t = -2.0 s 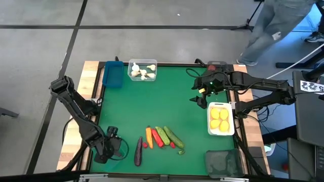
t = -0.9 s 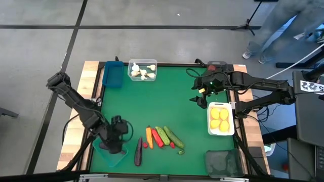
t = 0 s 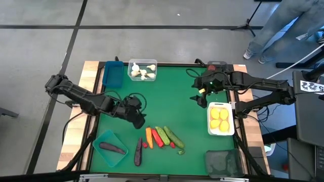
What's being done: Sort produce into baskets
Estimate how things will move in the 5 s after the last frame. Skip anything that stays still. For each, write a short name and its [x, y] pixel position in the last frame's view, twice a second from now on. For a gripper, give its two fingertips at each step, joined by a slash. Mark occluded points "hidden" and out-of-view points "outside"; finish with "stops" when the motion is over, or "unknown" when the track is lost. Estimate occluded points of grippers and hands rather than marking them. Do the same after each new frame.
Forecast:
dark purple eggplant: [138, 152] [138, 152] [138, 152] [138, 152] [138, 152] [138, 152] [138, 152] [141, 149] [146, 142] [142, 136] [127, 136]
robot's left gripper: [142, 109]/[146, 116] [147, 121]/[144, 129] [143, 142]/[135, 144] [141, 143]/[133, 142] [140, 144]/[132, 143] [142, 143]/[134, 142] [140, 144]/[135, 143] [141, 142]/[138, 142] [145, 134]/[143, 135] [142, 124]/[140, 127] [118, 127]/[115, 131]

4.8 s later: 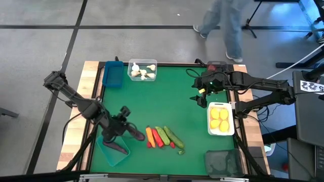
dark purple eggplant: [115, 147] [115, 147] [115, 147] [115, 147] [115, 147] [114, 148] [114, 149] [111, 151] stops
dark purple eggplant: [134, 132] [116, 143] [112, 146] [113, 146] [113, 146] [114, 147] [115, 147] [117, 145] stops
robot's left gripper: [128, 125]/[126, 128] [108, 137]/[106, 140] [105, 142]/[102, 145] [104, 142]/[101, 146] [104, 143]/[101, 146] [106, 144]/[103, 148] [105, 145]/[103, 149] [106, 145]/[101, 152] [117, 134]/[114, 142] [146, 113]/[147, 121] [149, 123]/[146, 130]

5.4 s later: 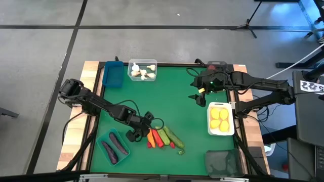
orange pepper: [150, 136] [150, 136] [150, 137] [151, 137] [148, 119] [140, 96] [128, 84] [116, 71] [115, 72] stops
red pepper: [157, 138] [157, 138] [157, 138] [158, 137] [161, 134] stops
light green cucumber: [163, 135] [163, 135] [163, 135] [164, 134] [166, 131] stops
robot's left gripper: [151, 128]/[146, 134] [152, 130]/[146, 135] [151, 131]/[145, 135] [150, 131]/[147, 133] [146, 125]/[144, 128] [130, 93]/[132, 96] [114, 79]/[119, 80] [113, 75]/[118, 75] [113, 77]/[117, 77] [114, 77]/[118, 78] [114, 78]/[122, 80]

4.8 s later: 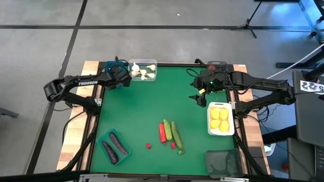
red pepper: [163, 132] [163, 132] [163, 132] [163, 132] [163, 132] [163, 132] [162, 133] [161, 134] [163, 128] [152, 100] [124, 71]
darker green cucumber: [177, 135] [177, 135] [177, 135] [177, 135] [177, 135] [177, 135] [177, 135] [176, 135] [180, 134] [189, 132] [190, 132]
robot's left gripper: [112, 77]/[120, 78] [123, 79]/[130, 83] [140, 96]/[142, 104] [155, 122]/[151, 130] [161, 131]/[154, 136] [163, 131]/[156, 134] [164, 131]/[158, 134] [163, 131]/[158, 134] [164, 124]/[160, 127] [148, 98]/[149, 102] [120, 76]/[124, 79]

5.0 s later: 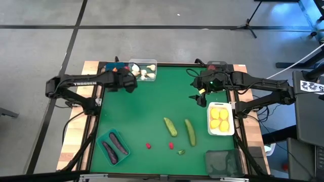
red pepper: [124, 71] [120, 72] [119, 74] [119, 76] hidden [119, 76] stops
small green pepper: [181, 152] [181, 152] [181, 152] [181, 152] [181, 152] [181, 152] [181, 152] [181, 152] [180, 148] [173, 131] [167, 113]
robot's left gripper: [120, 76]/[124, 79] [117, 74]/[121, 74] [113, 72]/[118, 72] [115, 72]/[123, 74] [131, 85]/[136, 89] [139, 90]/[144, 96] [140, 90]/[144, 96] [140, 91]/[145, 97] [139, 89]/[144, 95] [150, 86]/[154, 94] [148, 87]/[148, 98]
robot's right gripper: [189, 97]/[191, 85] [189, 97]/[191, 85] [189, 97]/[190, 86] [189, 101]/[189, 90] [187, 134]/[184, 123] [183, 147]/[181, 136] [183, 156]/[180, 145] [182, 157]/[180, 145] [181, 153]/[180, 148] [179, 150]/[178, 148] [166, 117]/[166, 114]

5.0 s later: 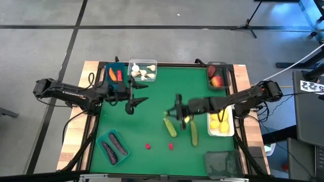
small green pepper: [167, 113] [161, 99] [158, 98] [154, 99] [154, 100] [154, 101] [154, 101] [154, 101] [154, 101] [153, 96] [151, 84]
robot's left gripper: [148, 87]/[148, 98] [147, 91]/[146, 101] [154, 91]/[153, 102] [154, 93]/[153, 103] [154, 94]/[153, 105] [153, 97]/[152, 104] [153, 98]/[153, 103] [153, 99]/[153, 102] [153, 100]/[153, 102] [153, 100]/[153, 101] [150, 83]/[151, 85]
robot's right gripper: [166, 117]/[166, 114] [161, 98]/[161, 95] [158, 100]/[158, 97] [153, 101]/[153, 98] [153, 102]/[153, 99] [153, 102]/[153, 99] [153, 102]/[153, 99] [153, 102]/[153, 99] [153, 102]/[153, 99] [154, 102]/[153, 97] [157, 106]/[157, 96]

